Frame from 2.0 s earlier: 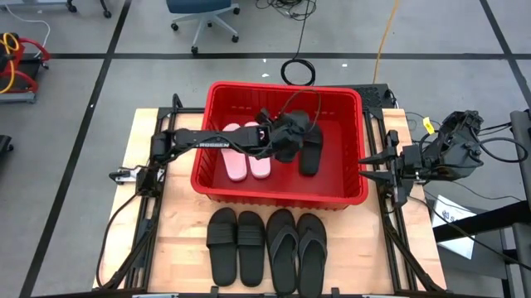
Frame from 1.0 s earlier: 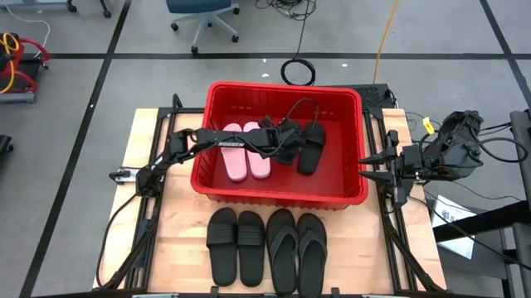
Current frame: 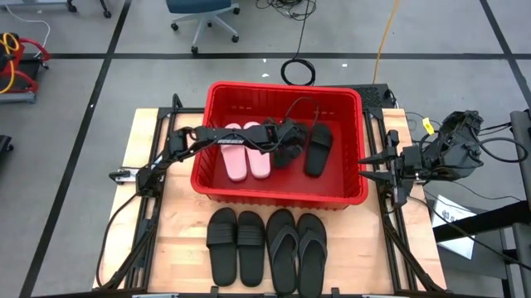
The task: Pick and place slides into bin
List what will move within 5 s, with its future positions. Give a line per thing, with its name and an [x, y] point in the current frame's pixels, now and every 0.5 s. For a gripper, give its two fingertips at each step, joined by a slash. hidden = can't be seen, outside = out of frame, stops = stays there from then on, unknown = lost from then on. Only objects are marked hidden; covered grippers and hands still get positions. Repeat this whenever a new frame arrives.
small black slide: [287, 144] [293, 149] [299, 155] stops
robot's left gripper: [287, 131]/[291, 135] [289, 137]/[294, 141] [290, 148]/[295, 152] [283, 121]/[288, 126] [253, 133]/[257, 141] [234, 176]/[237, 185] [211, 219]/[214, 228] [209, 234]/[211, 243] [216, 238]/[217, 246] [216, 236]/[216, 244] [216, 245]/[216, 253]
robot's right gripper: [359, 172]/[358, 163] [359, 172]/[358, 163] [359, 172]/[358, 163] [359, 172]/[358, 163] [359, 176]/[358, 167] [363, 192]/[360, 182] [367, 199]/[363, 190] [367, 199]/[363, 190] [367, 199]/[363, 190] [370, 196]/[366, 187] [370, 196]/[366, 187]

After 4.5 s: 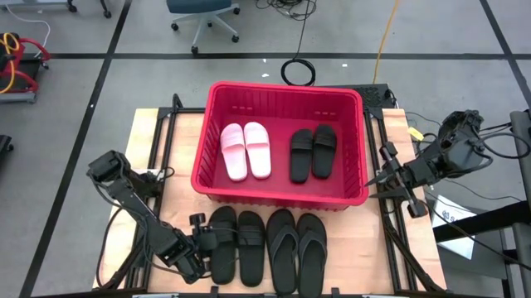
large black slide: [222, 245] [222, 245] [220, 243] [213, 239] [211, 237] [214, 235] [230, 224] [246, 213] [247, 175] [244, 140] [238, 143]
robot's left gripper: [216, 236]/[216, 244] [216, 245]/[216, 253] [214, 240]/[214, 248] [205, 223]/[206, 230] [207, 221]/[208, 228] [209, 228]/[209, 228] [219, 232]/[219, 233] [239, 198]/[239, 198] [245, 138]/[245, 138] [233, 123]/[233, 123] [231, 128]/[231, 128]

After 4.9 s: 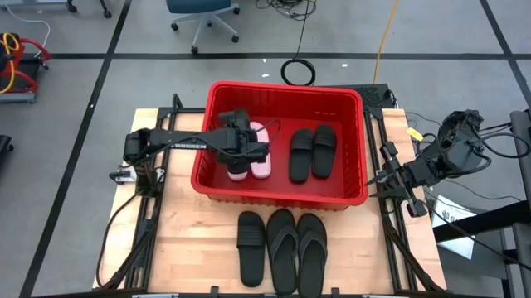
robot's left gripper: [231, 127]/[231, 127] [228, 134]/[228, 134] [225, 135]/[225, 136] [224, 131]/[224, 136] [223, 129]/[224, 136] [227, 125]/[228, 132] [237, 136]/[238, 143] [241, 175]/[242, 183] [237, 229]/[237, 238] [241, 241]/[240, 249] [246, 241]/[246, 248]

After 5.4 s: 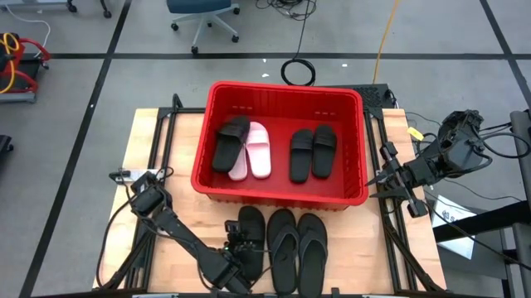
large black slide: [251, 243] [251, 242] [250, 242] [242, 245] [237, 247] [248, 197] [261, 150] [270, 153] [268, 151] [265, 148] [263, 148]
robot's left gripper: [247, 230]/[248, 237] [249, 225]/[249, 232] [247, 230]/[247, 230] [235, 229]/[235, 229] [234, 226]/[234, 226] [241, 167]/[241, 167] [252, 133]/[252, 133] [267, 141]/[267, 141] [262, 138]/[262, 138] [257, 132]/[257, 132] [260, 130]/[260, 130]

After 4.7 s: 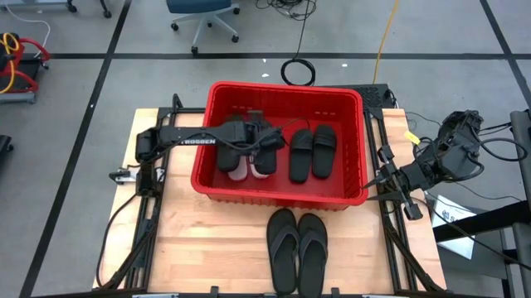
robot's left gripper: [260, 131]/[260, 131] [260, 135]/[260, 135] [259, 137]/[259, 137] [255, 138]/[255, 139] [256, 140]/[255, 141] [255, 138]/[255, 140] [256, 137]/[255, 143] [254, 131]/[255, 138] [247, 129]/[249, 137] [246, 155]/[249, 163] [244, 168]/[247, 177]
robot's right gripper: [367, 199]/[363, 190] [367, 199]/[363, 190] [367, 199]/[363, 190] [367, 199]/[363, 190] [367, 198]/[363, 189] [367, 198]/[363, 189] [367, 199]/[363, 189] [367, 199]/[363, 189] [366, 200]/[362, 191] [367, 227]/[361, 219] [365, 251]/[362, 244]

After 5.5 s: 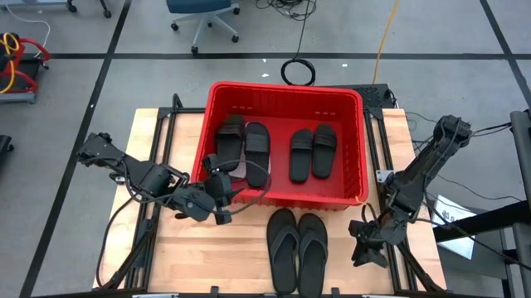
robot's right gripper: [354, 267]/[353, 262] [339, 246]/[338, 243] [334, 243]/[334, 240] [329, 249]/[329, 246] [326, 252]/[326, 249] [324, 250]/[324, 247] [324, 251]/[323, 248] [323, 251]/[323, 247] [323, 253]/[322, 248] [322, 251]/[321, 247] [320, 249]/[320, 245]

